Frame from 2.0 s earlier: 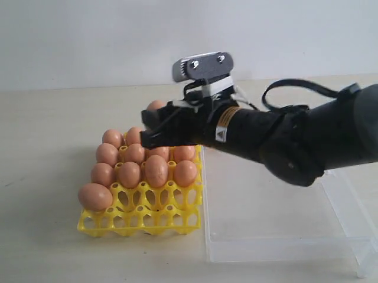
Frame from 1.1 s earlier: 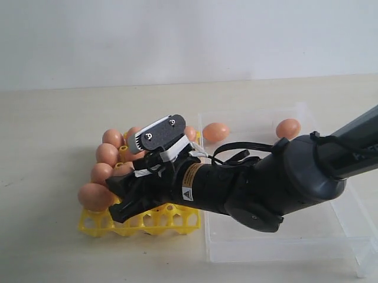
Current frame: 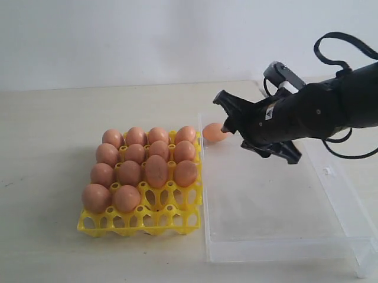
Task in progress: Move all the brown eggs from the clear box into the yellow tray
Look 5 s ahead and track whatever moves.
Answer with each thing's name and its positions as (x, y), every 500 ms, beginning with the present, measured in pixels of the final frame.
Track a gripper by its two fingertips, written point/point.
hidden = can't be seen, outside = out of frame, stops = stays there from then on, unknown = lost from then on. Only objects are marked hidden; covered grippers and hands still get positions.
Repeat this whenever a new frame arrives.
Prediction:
brown egg: (216, 132) (215, 132) (215, 133) (215, 132) (214, 130) (214, 129) (214, 128) (215, 124) (220, 113) (207, 113) (156, 146)
brown egg: hidden (288, 129) (288, 129) (288, 129) (287, 129) (286, 129) (284, 129) (283, 132) (281, 138) (278, 143) hidden
clear plastic box: (276, 186) (276, 186) (276, 186) (276, 185) (275, 182) (275, 181) stops
robot's right gripper: (223, 127)/(243, 143) (212, 115)/(220, 138) (218, 125)/(224, 148) (224, 116)/(229, 139) (216, 107)/(222, 129) (216, 118)/(222, 139) (215, 113)/(222, 139) (215, 115)/(222, 138) (219, 115)/(227, 135) (206, 102)/(229, 98) (142, 178)/(162, 158)

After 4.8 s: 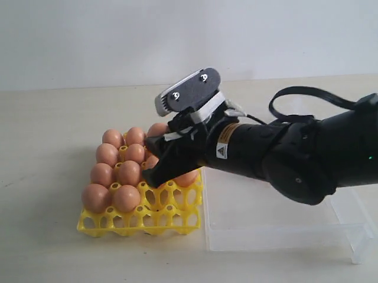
brown egg: (159, 135) (151, 163) (149, 184) (154, 193) stops
brown egg: hidden hidden hidden hidden (220, 196) (220, 198) (221, 198) (221, 185) (220, 155) (211, 138) (182, 170)
robot's right gripper: (147, 145)/(170, 128) (142, 187)/(162, 167) (136, 191)/(157, 171) (144, 199)/(172, 169) (222, 154)/(249, 158) (217, 189)/(247, 184) (214, 191)/(243, 185) (212, 196)/(239, 191) (212, 196)/(235, 188) (188, 151)/(212, 140) (169, 184)/(192, 173)

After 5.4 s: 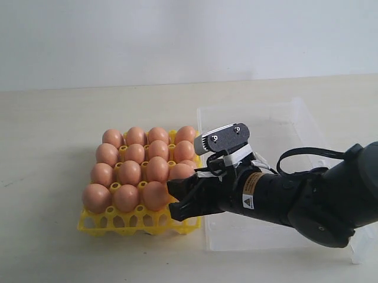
brown egg: (181, 176) (178, 177) (184, 196) stops
robot's right gripper: (169, 187)/(191, 176) (165, 187)/(188, 177) (182, 168)/(206, 159) (287, 52)/(287, 52) (343, 116)/(343, 116) outside outside outside outside outside outside

